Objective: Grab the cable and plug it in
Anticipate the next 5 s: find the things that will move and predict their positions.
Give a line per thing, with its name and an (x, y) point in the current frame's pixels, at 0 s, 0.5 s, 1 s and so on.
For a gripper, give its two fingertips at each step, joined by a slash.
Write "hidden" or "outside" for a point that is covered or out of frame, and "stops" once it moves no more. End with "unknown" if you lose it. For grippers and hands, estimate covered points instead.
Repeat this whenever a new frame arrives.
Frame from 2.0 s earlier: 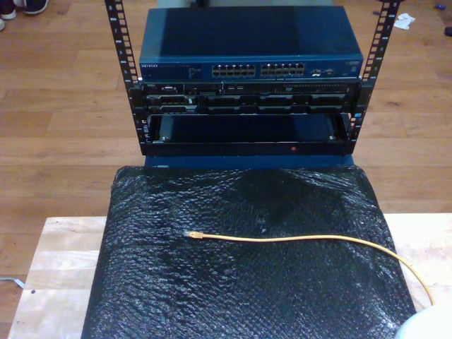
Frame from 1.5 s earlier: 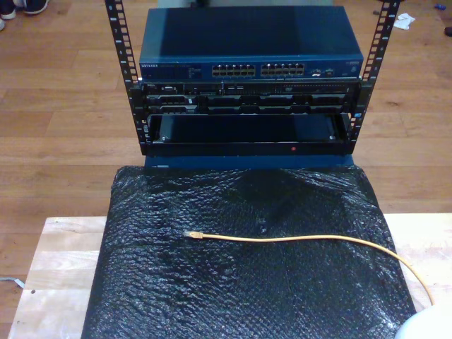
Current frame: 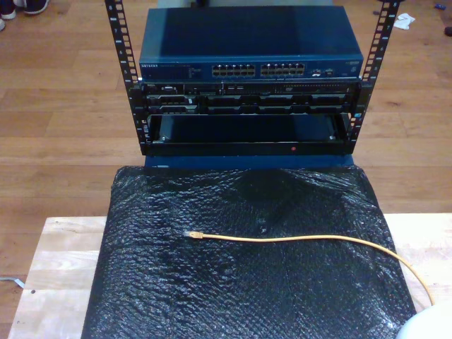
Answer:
robot's left gripper: outside outside outside outside (41, 308)/outside (64, 282)/(42, 336) (96, 264)/(77, 314) (100, 246)/(89, 292) (89, 233)/(83, 278) (85, 227)/(80, 271) (84, 228)/(79, 271)
robot's right gripper: outside outside outside outside outside outside outside (410, 216)/(407, 172) (345, 219)/(342, 176) (270, 229)/(268, 189) (217, 236)/(221, 198)

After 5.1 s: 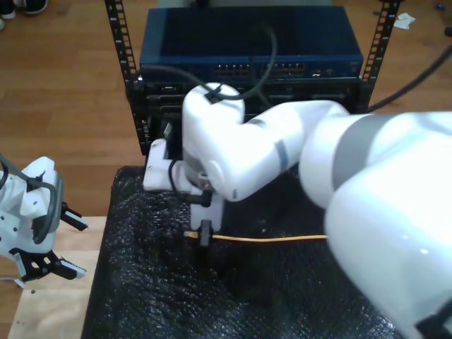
yellow ethernet cable: (332, 238) (332, 238) (332, 238) (332, 238) (332, 238) (332, 238) (332, 237) (337, 230) (350, 224) (357, 224) (360, 229)
robot's left gripper: (84, 228)/(79, 271) (84, 229)/(79, 272) (84, 229)/(80, 272) (84, 229)/(80, 272) (84, 229)/(80, 272) (84, 229)/(80, 272) (84, 229)/(79, 272) (85, 230)/(80, 273) (110, 210)/(106, 253) (163, 173)/(162, 212) (198, 159)/(198, 197)
robot's right gripper: (209, 243)/(213, 205) (201, 248)/(205, 218) (202, 249)/(205, 221) (202, 243)/(204, 224) (203, 239)/(204, 226) (203, 239)/(204, 229) (204, 237)/(204, 231) (208, 222)/(208, 216) (228, 206)/(229, 200) (243, 200)/(243, 194) (259, 186)/(259, 180)

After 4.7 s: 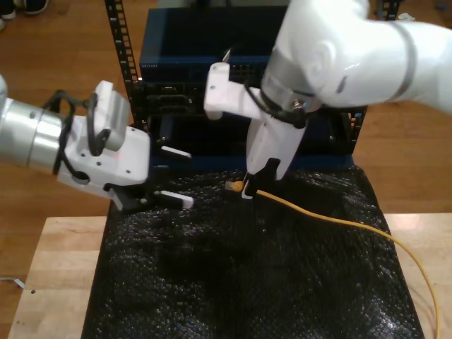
yellow ethernet cable: (359, 225) (361, 231) (359, 230) (356, 228) (350, 225) (350, 225) (350, 226) (350, 227) (351, 227) (349, 227) (347, 227)
robot's left gripper: (185, 164)/(185, 203) (200, 155)/(200, 193) (216, 133)/(215, 172) (219, 145)/(217, 182) (226, 150)/(222, 188) (228, 160)/(224, 192) (229, 164)/(226, 188) (230, 172)/(228, 188) (232, 182)/(231, 187) stops
robot's right gripper: (250, 191)/(250, 185) (262, 190)/(262, 184) (264, 188)/(264, 182) (261, 181)/(261, 174) (254, 176)/(254, 170) (253, 177)/(253, 171) (253, 180)/(253, 174) (253, 182)/(253, 176) (253, 181)/(253, 176) (257, 192)/(253, 155) (264, 180)/(250, 131)

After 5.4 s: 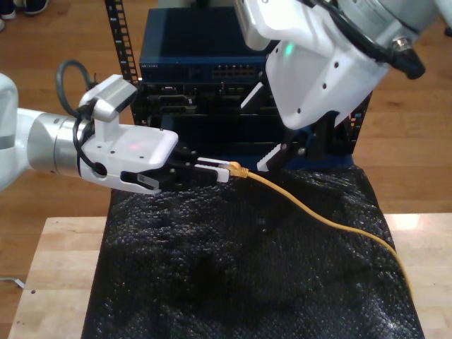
yellow ethernet cable: (345, 227) (339, 222) (333, 217) (323, 207) (314, 198) (313, 198) stops
robot's left gripper: (224, 174)/(223, 178) (211, 160)/(208, 163) (197, 148)/(193, 150) (181, 134)/(176, 135) (166, 118)/(160, 119) (163, 119)/(157, 120) (161, 120)/(155, 120) (159, 121)/(153, 121) stops
robot's right gripper: (266, 162)/(251, 107) (275, 138)/(253, 68) (236, 129)/(216, 51) (218, 129)/(197, 46) (210, 136)/(189, 54) (202, 135)/(185, 67) (192, 130)/(180, 76) (190, 125)/(182, 85) (184, 128)/(175, 90) (178, 128)/(171, 101) (177, 124)/(171, 100)

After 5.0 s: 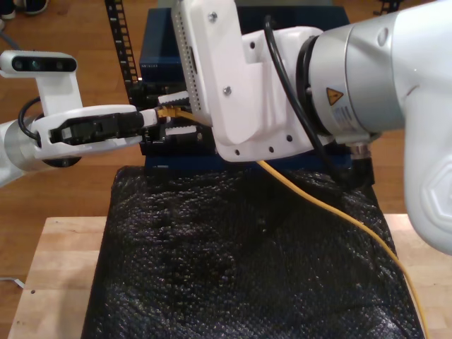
yellow ethernet cable: (309, 198) (317, 187) (320, 186) (321, 186) (319, 188) (321, 186) (344, 189) (376, 192) (389, 186) (392, 188) (390, 191)
robot's left gripper: (159, 123)/(153, 124) (159, 124)/(152, 124) (162, 125)/(155, 125) (161, 128)/(137, 129) (171, 128)/(121, 129) (185, 120)/(142, 121) (174, 110)/(138, 112) (168, 133)/(156, 141) (127, 141)/(117, 161) (56, 176)/(44, 209) (6, 245)/outside
robot's right gripper: (177, 125)/(171, 102) (177, 120)/(173, 101) (174, 122)/(170, 104) (175, 118)/(173, 106) (173, 108)/(171, 95) (167, 100)/(166, 88) (213, 95)/(213, 85) (278, 118)/(278, 110) (311, 150)/(312, 143) (324, 162)/(325, 155) (324, 171)/(325, 165)

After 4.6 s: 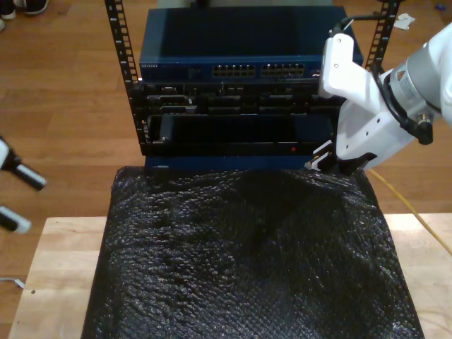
yellow ethernet cable: (392, 189) (389, 192) (388, 194) (389, 193) (389, 192) (390, 191) (390, 190) (391, 189) (391, 196) (392, 204) (395, 207)
robot's left gripper: (37, 188)/(21, 225) outside outside outside outside outside outside outside stops
robot's right gripper: (324, 164)/(324, 158) (324, 174)/(325, 167) (324, 175)/(324, 169) (326, 176)/(327, 170) (327, 177)/(327, 171) (327, 178)/(327, 172) (329, 177)/(330, 171) (329, 154)/(330, 147) (324, 150)/(324, 144) (311, 140)/(312, 133) (311, 113)/(312, 106)

